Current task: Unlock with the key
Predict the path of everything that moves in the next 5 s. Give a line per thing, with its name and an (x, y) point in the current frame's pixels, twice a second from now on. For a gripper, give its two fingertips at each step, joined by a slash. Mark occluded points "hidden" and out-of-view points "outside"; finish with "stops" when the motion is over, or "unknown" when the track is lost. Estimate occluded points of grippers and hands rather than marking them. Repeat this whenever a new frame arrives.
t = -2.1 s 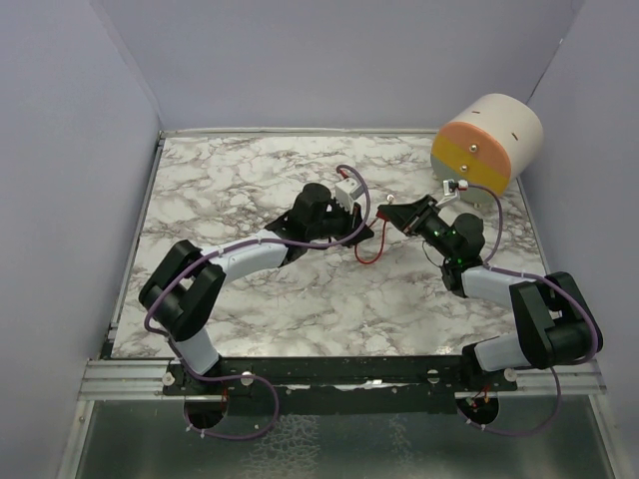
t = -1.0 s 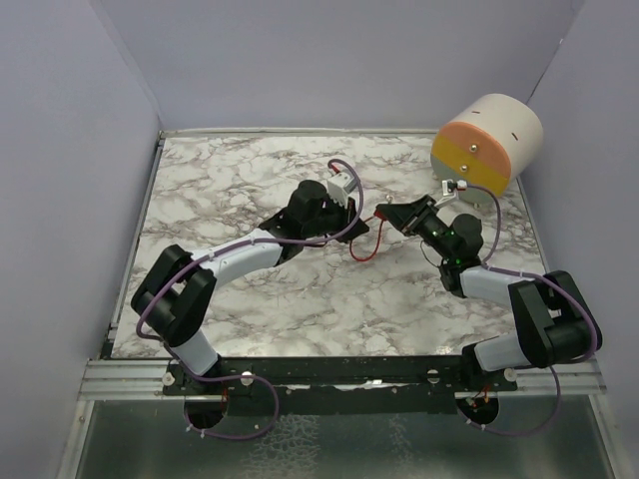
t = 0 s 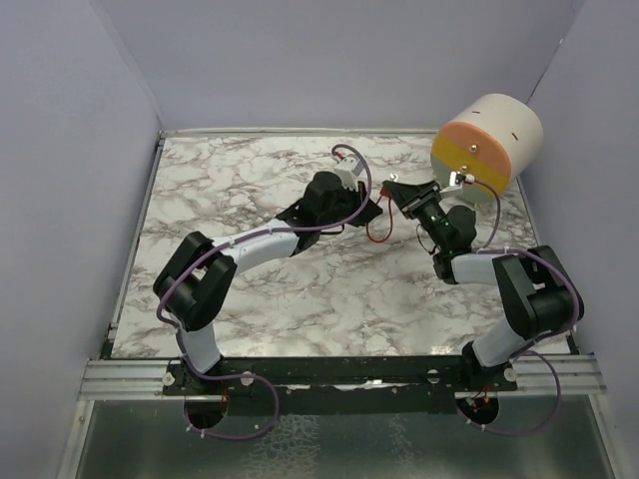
robot's left gripper: (380, 209)/(381, 209) (384, 206)/(385, 206) (379, 210)/(379, 210) (378, 209)/(378, 209) (375, 214)/(376, 214) (381, 211)/(381, 211) (388, 210)/(389, 211) (388, 215)/(388, 215) (385, 216)/(386, 216) (382, 231)/(383, 232) (372, 224)/(373, 224)

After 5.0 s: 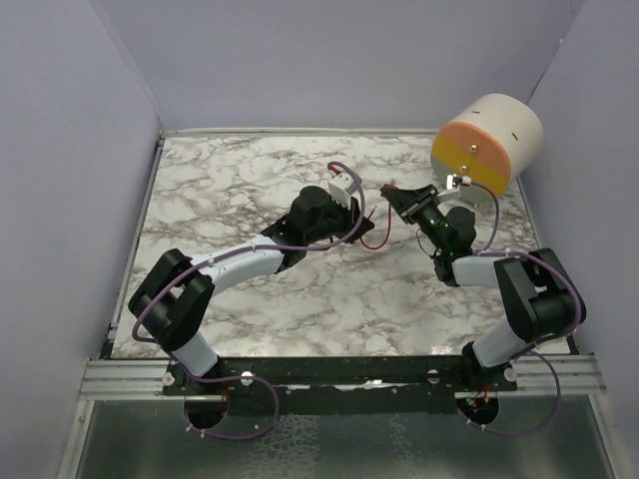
red cable padlock: (379, 220) (367, 218) (354, 231) (343, 242) (340, 247) (337, 251) (334, 255) (331, 261) stops
small silver key: (392, 183) (382, 184) (364, 201) (351, 213) hidden hidden (371, 250) (372, 262) (372, 271) stops
robot's left gripper: (373, 224)/(373, 225) (352, 216)/(353, 217) (340, 229)/(340, 229) (329, 238)/(330, 239) (325, 242)/(326, 242) (321, 243)/(322, 243) (312, 239)/(312, 239) (306, 233)/(306, 233) (298, 230)/(313, 231) (260, 210)/(291, 206) (232, 227)/(263, 216)
robot's right gripper: (383, 189)/(385, 191) (373, 192)/(375, 193) (360, 210)/(362, 210) (348, 223)/(351, 223) (345, 229)/(349, 230) (341, 227)/(351, 230) (342, 224)/(356, 228) (353, 222)/(371, 227) (363, 213)/(383, 216) (373, 214)/(395, 216) (393, 222)/(417, 227)

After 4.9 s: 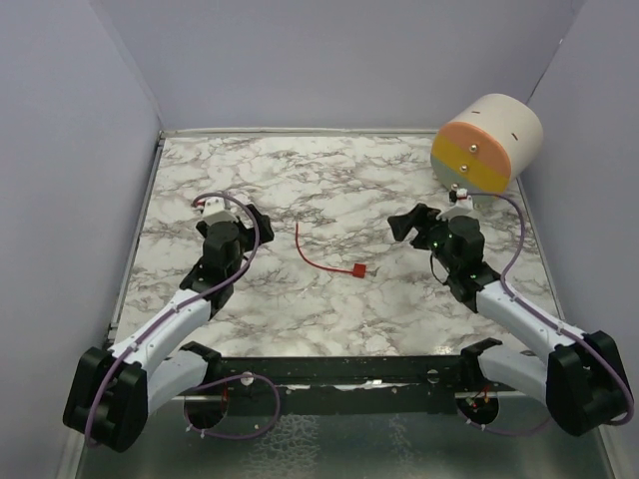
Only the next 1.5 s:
robot's right gripper: (391, 218)/(415, 222) (396, 236)/(421, 242) (397, 236)/(422, 242) (402, 237)/(426, 243)

